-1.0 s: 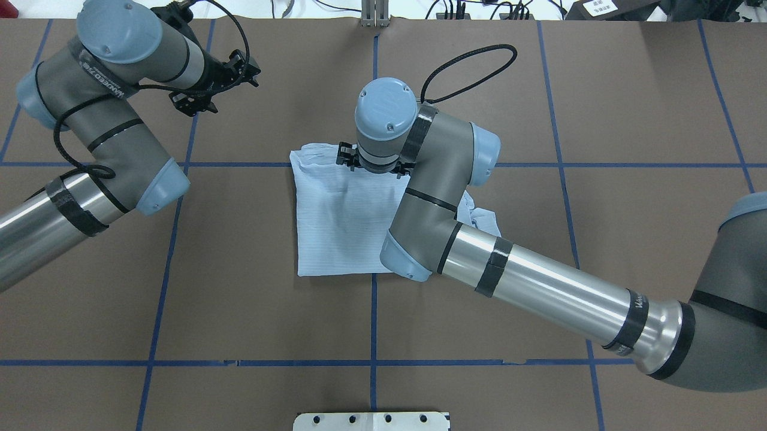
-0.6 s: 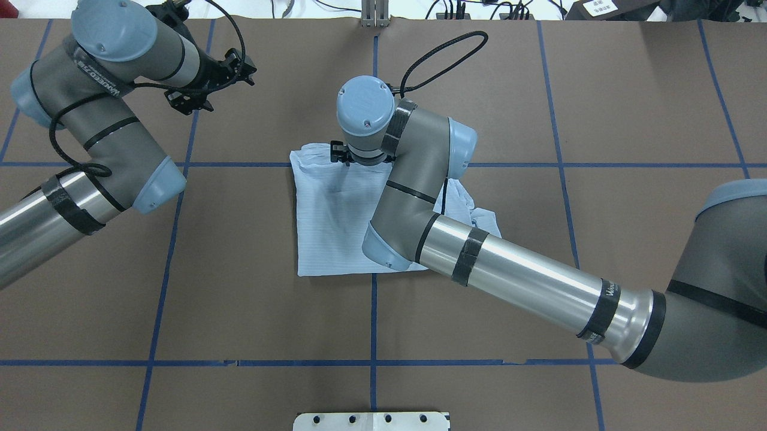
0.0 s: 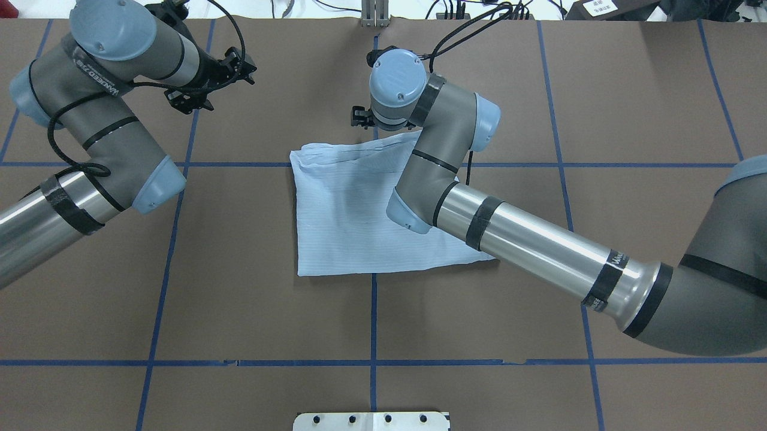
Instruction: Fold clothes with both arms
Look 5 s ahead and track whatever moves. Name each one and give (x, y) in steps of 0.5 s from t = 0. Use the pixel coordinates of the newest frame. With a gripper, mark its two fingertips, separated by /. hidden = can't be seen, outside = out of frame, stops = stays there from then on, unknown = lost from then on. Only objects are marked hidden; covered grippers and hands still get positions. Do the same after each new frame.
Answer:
robot's left gripper: (213, 104)/(250, 81) (206, 102)/(245, 81) (105, 82)/(151, 79) outside/(9, 80) outside outside outside outside outside outside outside
robot's right gripper: (367, 125)/(407, 125) (415, 81)/(455, 79) (552, 48)/(595, 41) (684, 66)/(726, 52) (753, 104)/outside outside outside outside outside outside outside

